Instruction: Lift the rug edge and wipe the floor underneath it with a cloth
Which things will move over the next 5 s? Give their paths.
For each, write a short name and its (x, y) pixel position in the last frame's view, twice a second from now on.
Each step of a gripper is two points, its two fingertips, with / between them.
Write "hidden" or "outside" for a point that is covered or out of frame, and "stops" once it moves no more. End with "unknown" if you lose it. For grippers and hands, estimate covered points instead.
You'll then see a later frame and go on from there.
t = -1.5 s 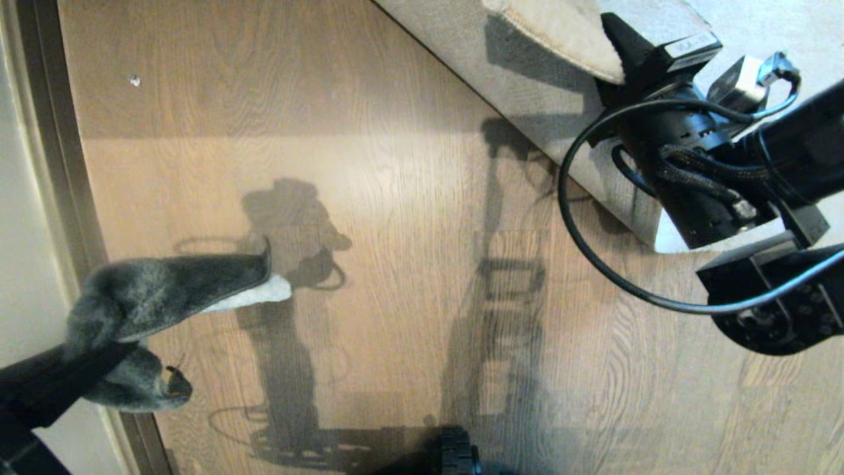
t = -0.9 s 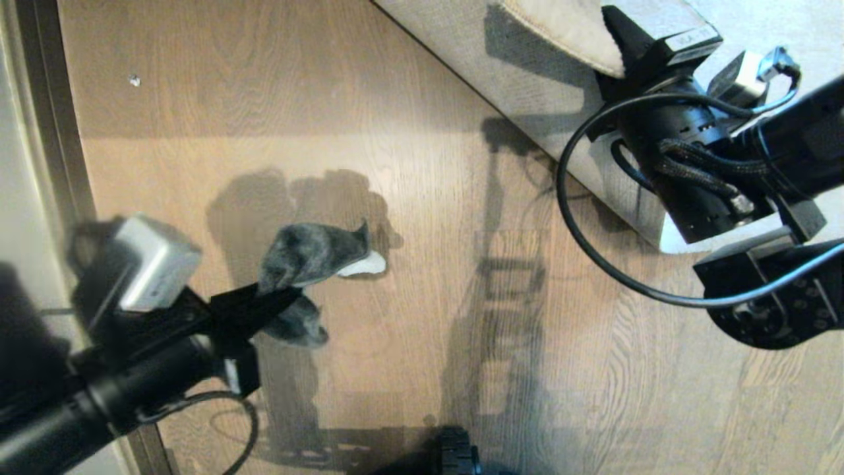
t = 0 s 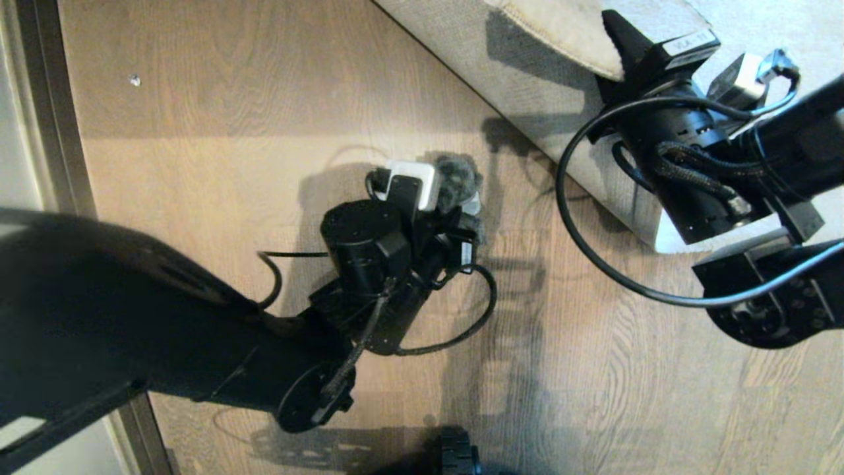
gray and white cloth: (446, 201) (427, 175) (409, 150) (392, 127) (397, 132) (407, 139) (441, 173) (469, 203) (452, 188) (416, 165) (371, 137)
robot's left gripper: (454, 206)/(458, 206) (455, 177)/(459, 177) (411, 145)/(415, 145) (356, 116)/(359, 116) (329, 106)/(332, 105) (385, 129)/(388, 129) (456, 203)/(460, 203) (471, 209)/(475, 209) (427, 184)/(430, 184) (380, 164)/(383, 163) (337, 129)/(340, 129)
robot's right gripper: (588, 22)/(581, 37) (589, 26)/(581, 41) (588, 28)/(581, 43) (585, 31)/(578, 45) (583, 33)/(576, 48) (586, 30)/(579, 44) (587, 28)/(580, 43) (586, 30)/(579, 45) (579, 43)/(572, 57) stops

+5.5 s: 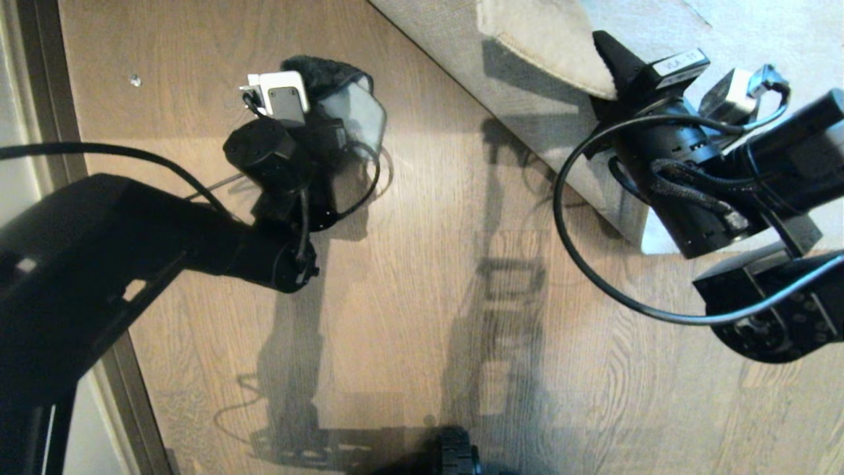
gray and white cloth: (331, 120) (377, 113) (418, 148) (424, 136) (409, 121) (362, 88) (332, 71) (378, 83) (409, 114) (451, 146) (473, 159)
robot's left gripper: (301, 103)/(305, 103) (375, 112)/(379, 111) (430, 164)/(434, 164) (446, 141)/(450, 141) (408, 132)/(411, 132) (338, 103)/(341, 102) (304, 89)/(307, 89) (388, 90)/(392, 90) (430, 134)/(434, 133) (462, 156)/(466, 156) (486, 175)/(490, 175)
robot's right gripper: (579, 47)/(572, 61) (581, 48)/(574, 61) (596, 28)/(589, 43) (602, 26)/(594, 41) (604, 35)/(596, 50) (604, 35)/(596, 50) (602, 37)/(593, 52) (596, 43)/(588, 57) (590, 48)/(583, 62) stops

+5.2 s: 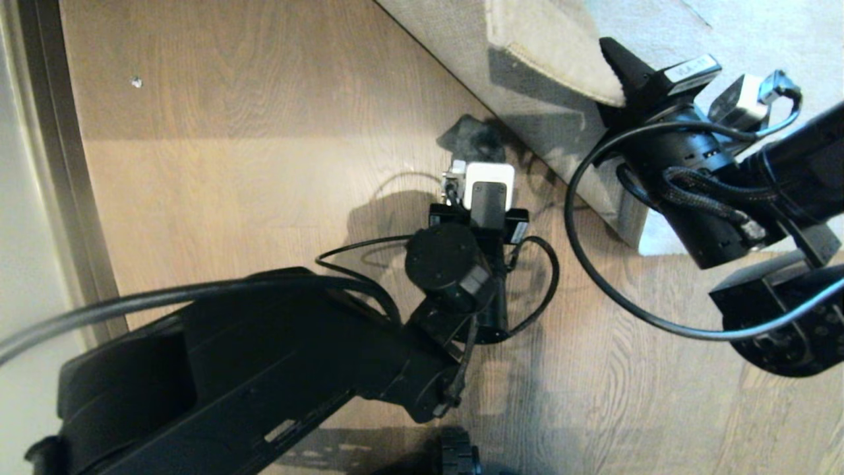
gray and white cloth: (475, 161) (440, 162) (392, 145) (326, 113) (276, 98) (244, 129) (213, 202) (182, 275) (151, 342) (148, 410) (190, 436)
robot's left gripper: (477, 176)/(481, 176) (417, 175)/(420, 175) (355, 168)/(358, 168) (286, 135)/(289, 134) (232, 114)/(235, 113) (213, 126)/(217, 126) (193, 203)/(198, 203) (145, 301)/(151, 301) (120, 361)/(126, 362) outside outside
robot's right gripper: (585, 54)/(579, 67) (583, 57)/(576, 71) (583, 60)/(576, 74) (583, 59)/(577, 72) (589, 53)/(583, 66) (595, 54)/(588, 68) (601, 60)/(593, 74) (608, 71)/(600, 85) (611, 73)/(603, 87) stops

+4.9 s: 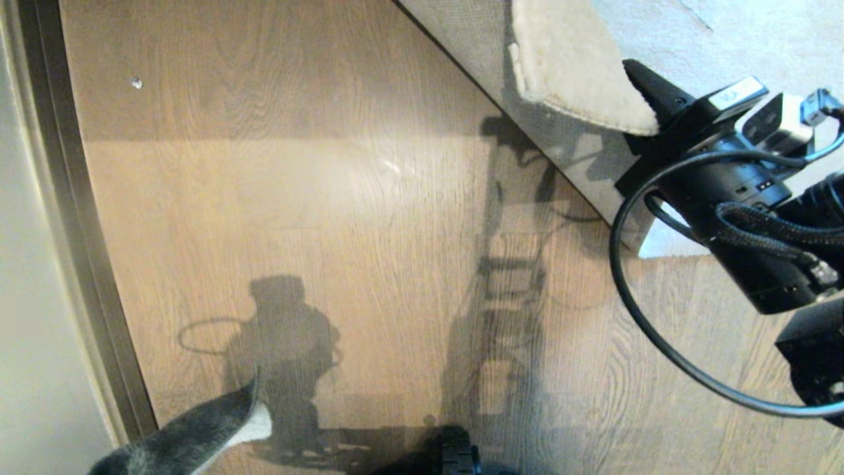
gray and white cloth: (193, 437) (183, 434) (161, 430) (117, 424) (103, 423) stops
light gray rug: (658, 110) (661, 110) (662, 111) (662, 111) (662, 111) (662, 111) (662, 111) (658, 110) (621, 116) (583, 127) (583, 127)
robot's right gripper: (614, 76)/(606, 90) (623, 82)/(615, 96) (629, 81)/(620, 95) (630, 80)/(621, 95) (627, 81)/(618, 95) (626, 82)/(617, 96) (626, 82)/(617, 96) (623, 85)/(615, 99) (611, 81)/(586, 131) (543, 123)/(525, 183) (484, 194)/(487, 227)

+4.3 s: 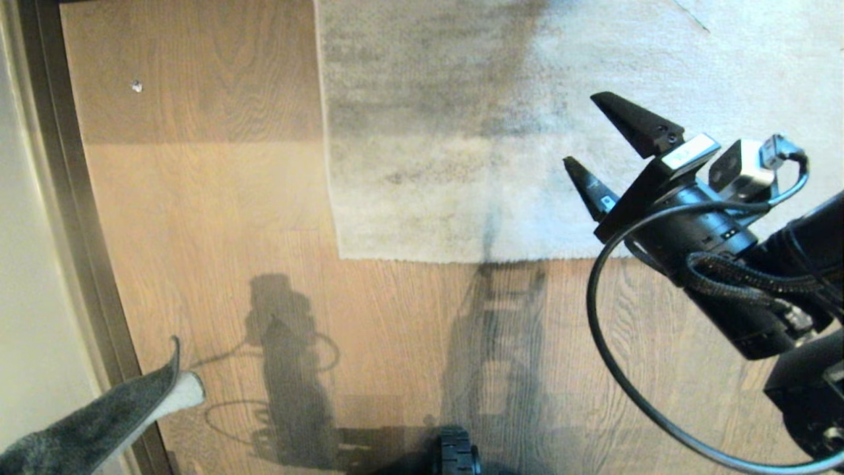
robot's right gripper: (570, 103)/(546, 162) (498, 170)/(495, 219) (478, 225)/(479, 227) (471, 247)/(472, 248) (457, 244)/(458, 245) (453, 254)/(454, 254) (465, 252)/(466, 252) (468, 246)/(468, 247) (495, 241)/(496, 242) (590, 298)/(591, 299) (735, 280)/(737, 281)

